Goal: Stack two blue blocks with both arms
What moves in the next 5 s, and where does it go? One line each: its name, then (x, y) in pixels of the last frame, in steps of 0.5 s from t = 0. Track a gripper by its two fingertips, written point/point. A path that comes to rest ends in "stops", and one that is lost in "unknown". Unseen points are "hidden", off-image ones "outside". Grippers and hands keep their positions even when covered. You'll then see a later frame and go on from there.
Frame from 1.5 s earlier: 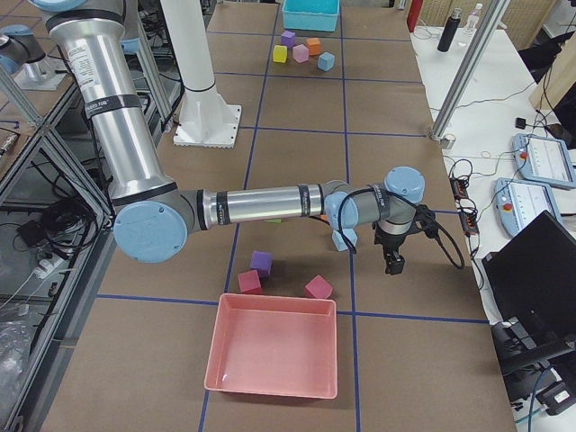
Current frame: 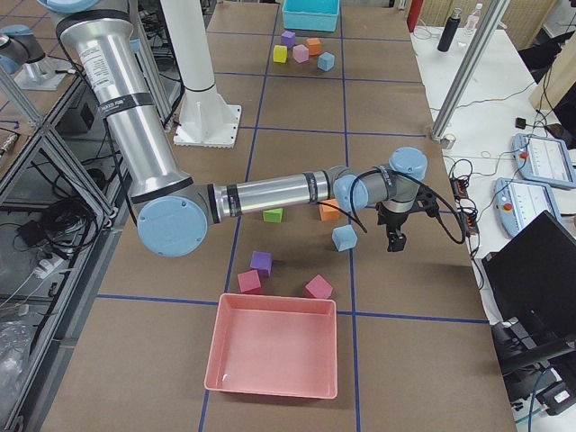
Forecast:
light blue block: (345, 238) (345, 238) (345, 238) (344, 238) (344, 238) (347, 234) (355, 225) (363, 215) (362, 176) (354, 149) (340, 138)
robot's left gripper: outside outside outside outside outside outside outside outside (356, 5)/(356, 11) (354, 29)/(349, 35) (343, 49)/(334, 55)
robot's right gripper: (382, 227)/(391, 252) (369, 206)/(379, 227) (354, 216)/(364, 236) (346, 222)/(356, 241) (344, 225)/(353, 244) (342, 228)/(350, 245) (345, 227)/(351, 239) (363, 208)/(368, 220) (369, 161)/(373, 174) (352, 141)/(356, 152) (337, 134)/(342, 143)

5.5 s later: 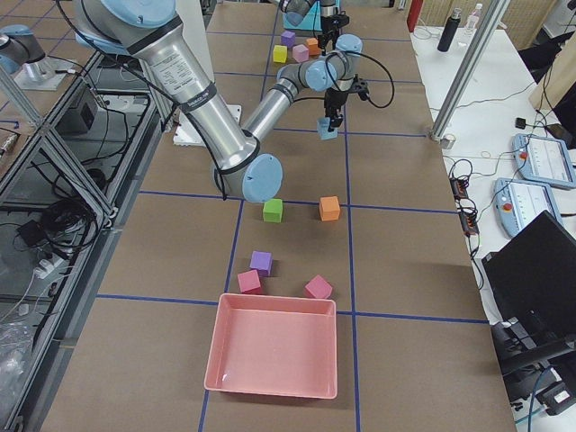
light blue block: (327, 129) (318, 120) (315, 119) (314, 121) (312, 123) stops
robot's right gripper: (327, 122)/(330, 131) (317, 113)/(319, 122) (315, 113)/(316, 122) (312, 113)/(314, 121) (311, 118)/(312, 126) (313, 120)/(313, 128) (314, 120)/(314, 128) (318, 112)/(318, 125) (326, 106)/(327, 121) (337, 117)/(340, 134) (352, 138)/(358, 156)

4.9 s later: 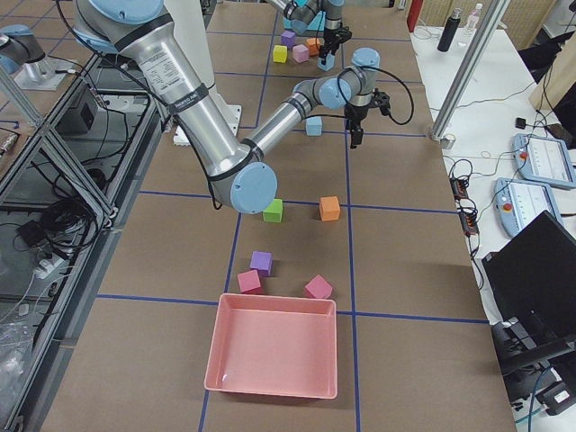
light blue block: (326, 61) (328, 64) (330, 68) (331, 74) (325, 89) (319, 104) (315, 112) stops
robot's left gripper: (332, 58)/(323, 64) (332, 60)/(325, 65) (339, 62)/(333, 66) (334, 74)/(328, 78) (321, 96)/(315, 100) (320, 106)/(315, 111) (320, 109)/(315, 115) (318, 111)/(313, 117) (318, 111)/(313, 117) (322, 104)/(315, 113) (353, 71)/(348, 79)
robot's right gripper: (351, 135)/(356, 153) (362, 157)/(370, 175) (369, 176)/(378, 195) (375, 207)/(387, 228) (380, 239)/(392, 265) (374, 255)/(386, 283) (376, 259)/(388, 287) stops

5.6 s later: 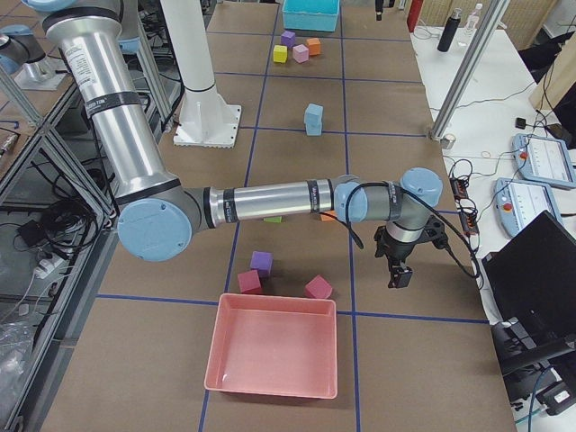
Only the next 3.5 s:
robot's left gripper: (381, 13)/(379, 20) outside outside outside outside stops
robot's right gripper: (379, 257)/(391, 286) (383, 252)/(396, 280) (385, 249)/(398, 277) (383, 253)/(397, 280) (385, 256)/(398, 284) (387, 254)/(401, 281) (389, 251)/(402, 278) (387, 254)/(398, 281)

